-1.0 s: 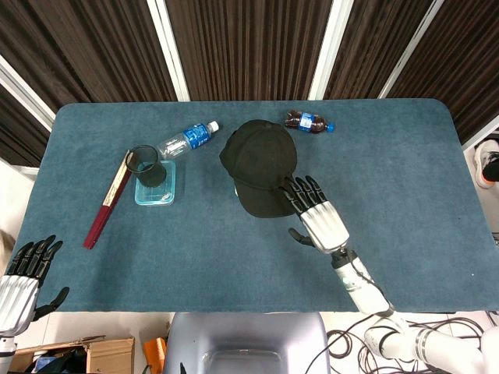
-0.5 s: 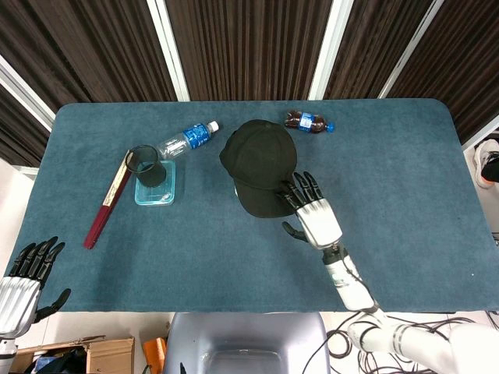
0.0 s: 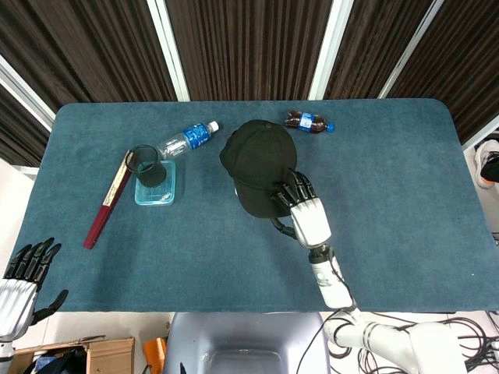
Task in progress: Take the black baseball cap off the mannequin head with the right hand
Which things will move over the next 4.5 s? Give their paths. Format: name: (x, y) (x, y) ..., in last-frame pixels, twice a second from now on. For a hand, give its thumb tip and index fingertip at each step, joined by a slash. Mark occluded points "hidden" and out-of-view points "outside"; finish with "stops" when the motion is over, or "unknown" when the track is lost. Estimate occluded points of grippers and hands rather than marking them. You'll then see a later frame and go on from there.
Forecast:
black baseball cap: (260, 167) (260, 166) (258, 159) (260, 148) (271, 130) (325, 101) (377, 152) (356, 183) (359, 203) (359, 206)
right robot hand: (273, 218)/(271, 196) (274, 216)/(275, 202) (273, 203)/(274, 191) (274, 189)/(274, 176) (282, 171)/(277, 158) (334, 148)/(328, 136) (371, 173)/(365, 164) (349, 212)/(342, 200) (358, 249)/(345, 225) (368, 279)/(349, 245)

